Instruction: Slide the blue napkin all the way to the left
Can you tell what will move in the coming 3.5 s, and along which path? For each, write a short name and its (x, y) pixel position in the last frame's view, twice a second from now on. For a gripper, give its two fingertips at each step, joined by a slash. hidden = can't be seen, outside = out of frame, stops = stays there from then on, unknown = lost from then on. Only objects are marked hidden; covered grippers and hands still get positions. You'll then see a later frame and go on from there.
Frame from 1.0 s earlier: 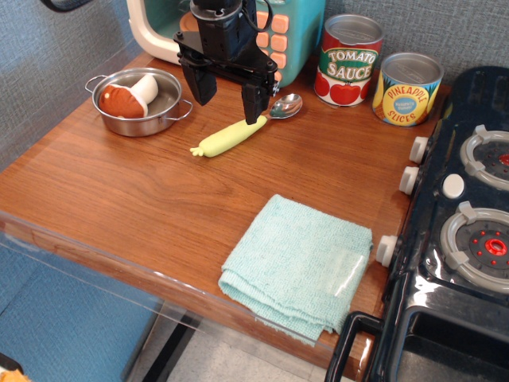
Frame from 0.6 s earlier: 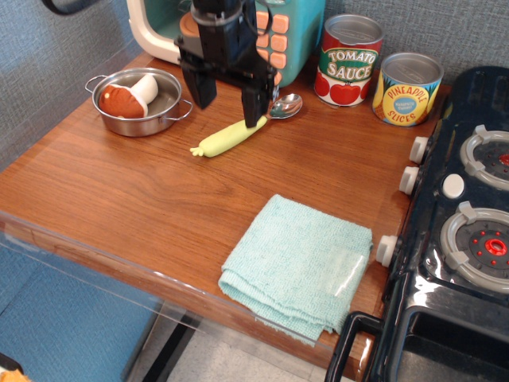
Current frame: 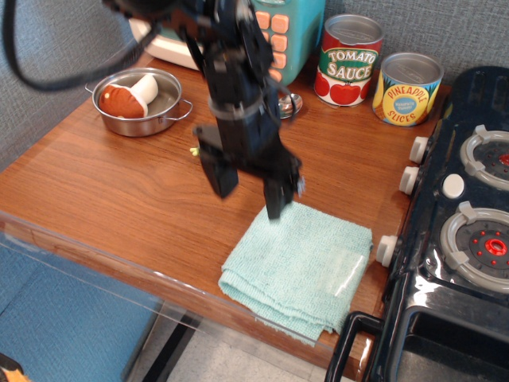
light blue napkin: (297, 264) (297, 264) (297, 264) (227, 225) (135, 207) (107, 195) (79, 184) (79, 184)
black robot gripper: (224, 196)/(274, 218) (248, 226)/(299, 255) (271, 257)/(323, 293) (199, 219)/(247, 246) (110, 200)/(146, 228) (79, 184)/(115, 210) (48, 168)/(84, 193) (33, 134)/(75, 157)

